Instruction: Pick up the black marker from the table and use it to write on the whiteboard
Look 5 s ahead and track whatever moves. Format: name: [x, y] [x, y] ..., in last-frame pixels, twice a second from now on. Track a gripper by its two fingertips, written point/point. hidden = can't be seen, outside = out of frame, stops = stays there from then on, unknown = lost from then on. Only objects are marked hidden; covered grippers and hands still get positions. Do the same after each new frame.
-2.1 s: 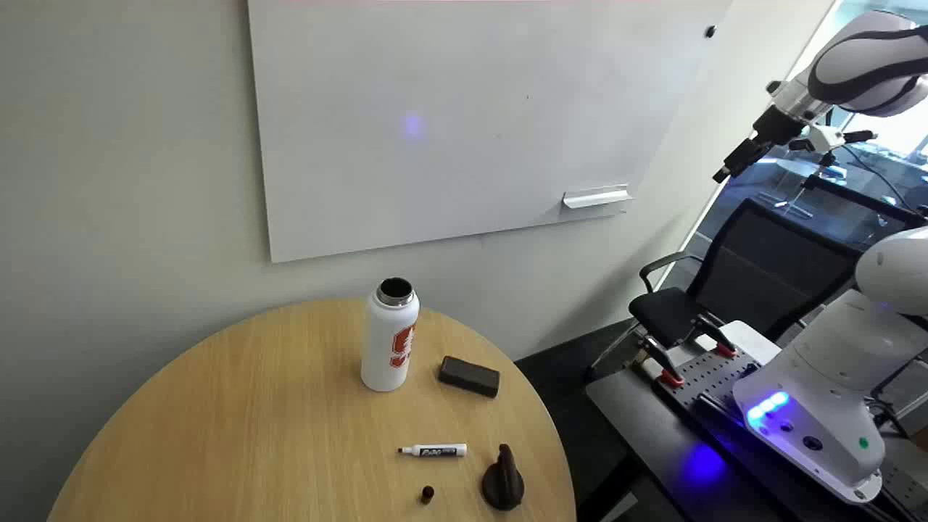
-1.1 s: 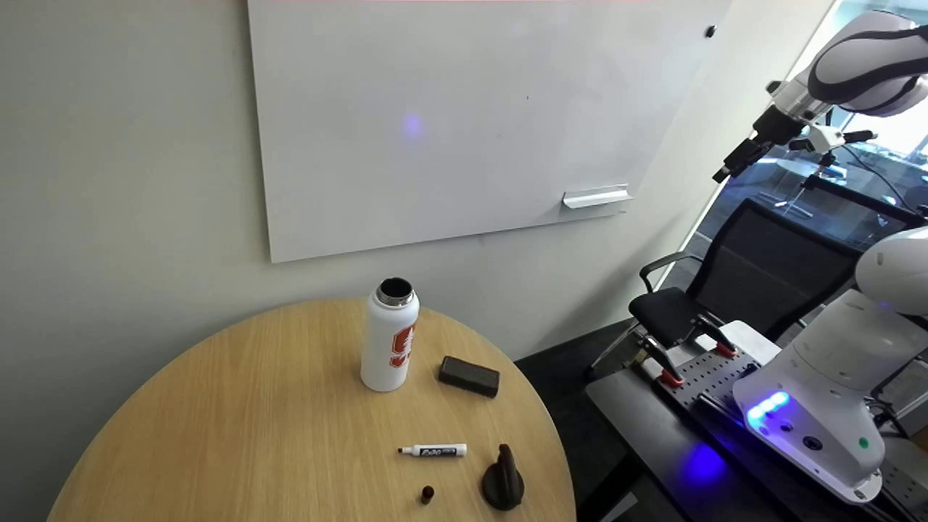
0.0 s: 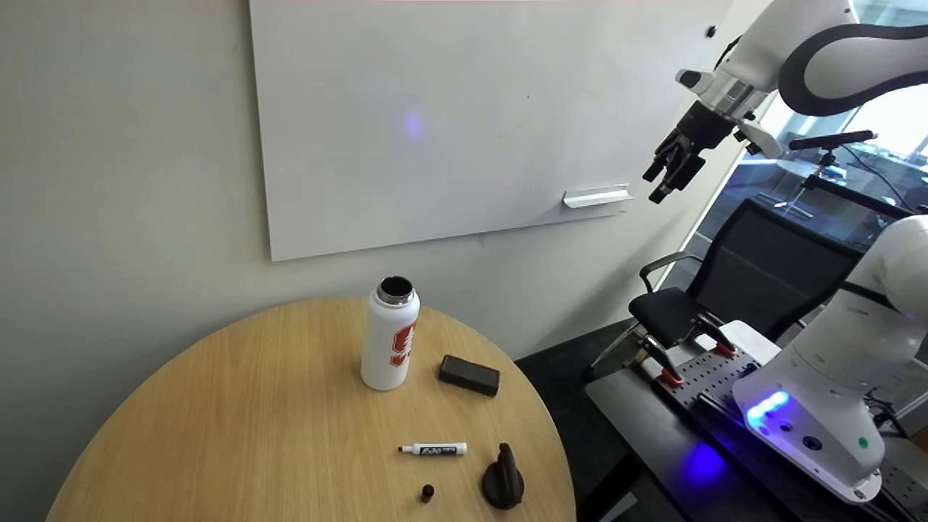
gripper: [646, 180]/[652, 200] [643, 181]/[650, 202] [590, 225]/[608, 254] [540, 286]/[562, 323] [538, 289]/[560, 326] [511, 334]/[533, 376] [480, 372]/[494, 416] [461, 396]/[471, 440] [454, 407]/[463, 452] [454, 413]/[463, 458] [453, 421]/[463, 466]

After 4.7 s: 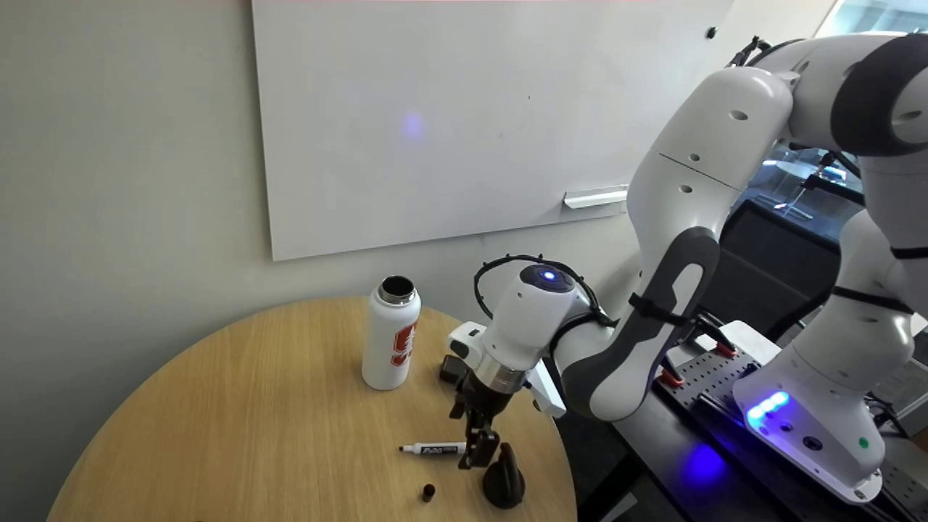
white marker with black tip: [434, 449] [434, 450] [434, 450] [435, 448] [453, 407] [471, 366] [494, 316] [488, 275] [480, 234] [481, 189] [475, 175]
gripper: [455, 417]/[464, 463] [451, 423]/[461, 469] [448, 432]/[456, 467] [447, 445]/[449, 455] [448, 431]/[450, 441] [479, 379]/[481, 389] [509, 310]/[508, 319] [509, 307]/[508, 316] [493, 233]/[488, 239] [492, 199]/[485, 205] [490, 200]/[484, 206]

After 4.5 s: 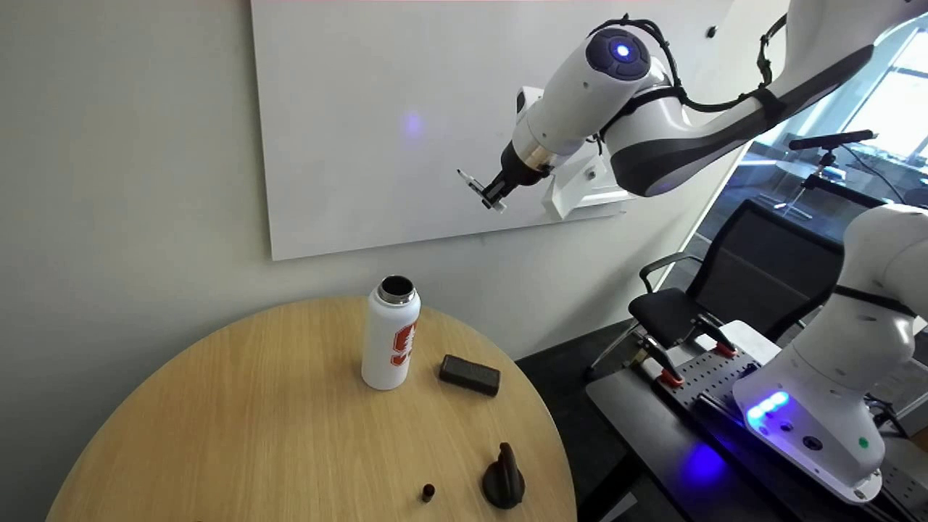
white marker with black tip: [481, 190] [475, 176] [469, 161] [463, 148] [467, 146] [471, 145] [472, 139] [472, 134] [468, 135] stops
gripper: [492, 199]/[486, 205] [490, 200]/[484, 206] [483, 178]/[477, 183] [472, 160]/[465, 164] [475, 161]/[468, 165] [481, 157]/[474, 160] [483, 151]/[475, 154] [481, 143]/[474, 146] [477, 145]/[470, 148] stops

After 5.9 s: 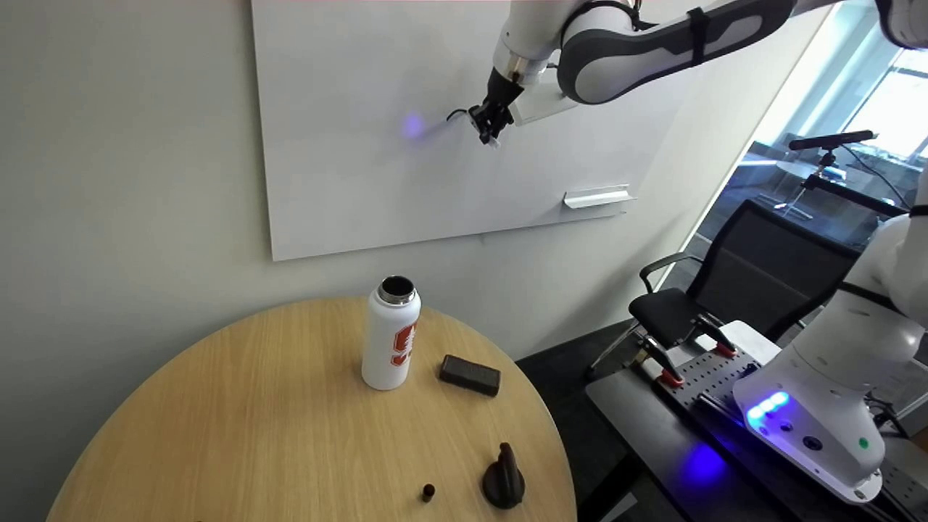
white marker with black tip: [481, 129] [490, 140] [487, 153] [476, 159] [467, 150] [465, 142] [466, 144] [468, 156] [473, 160] [481, 153] [486, 138]
gripper: [490, 138]/[483, 140] [500, 150]/[493, 152] [498, 164]/[491, 166] [485, 168]/[479, 171] [477, 158]/[470, 161] [477, 145]/[470, 148] [477, 153]/[470, 156] [478, 166]/[471, 169] [482, 168]/[475, 171] [489, 163]/[482, 166] [497, 147]/[490, 150]

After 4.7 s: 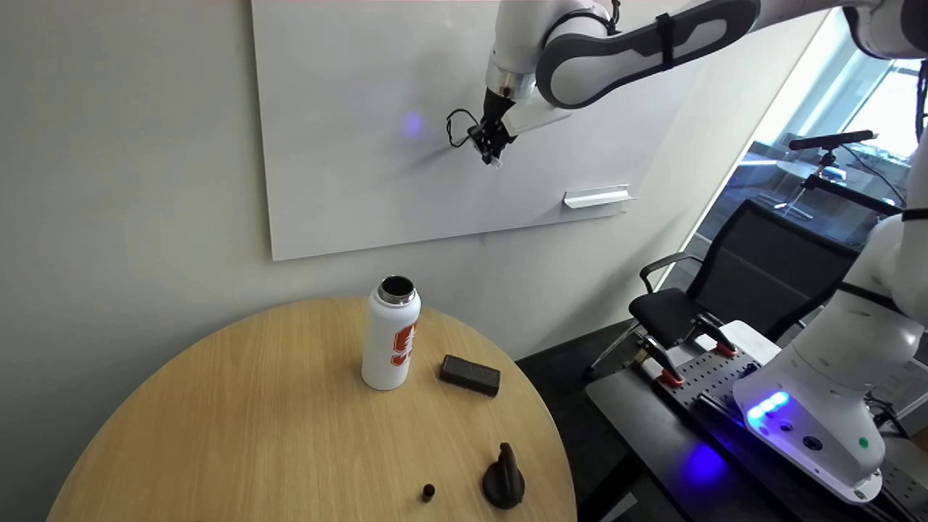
white marker with black tip: [484, 149] [487, 132] [476, 130] [456, 142] [456, 182] [463, 201] [451, 255] [455, 360] [455, 377] [452, 400] [445, 437]
gripper: [493, 159]/[486, 161] [496, 141]/[489, 143] [485, 136]/[478, 139] [469, 150]/[463, 154] [460, 197]/[455, 203] [476, 210]/[471, 215] [465, 259]/[464, 268] [474, 361]/[477, 372] [468, 368]/[471, 378] [469, 397]/[472, 406] [458, 438]/[461, 447]

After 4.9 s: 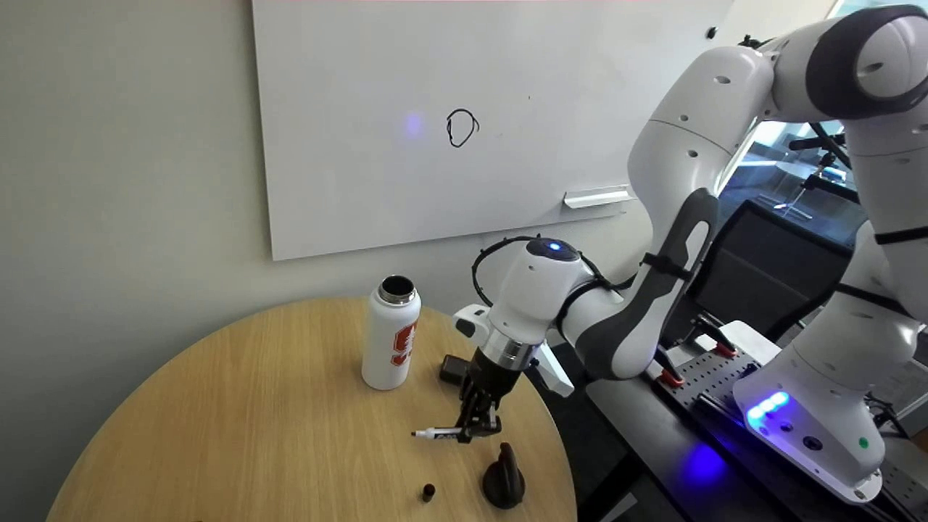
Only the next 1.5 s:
white marker with black tip: [445, 434] [444, 447] [442, 461] [442, 463]
gripper: [461, 429]/[463, 438] [457, 450]/[460, 460] [455, 440]/[463, 468] [460, 397]/[470, 443]

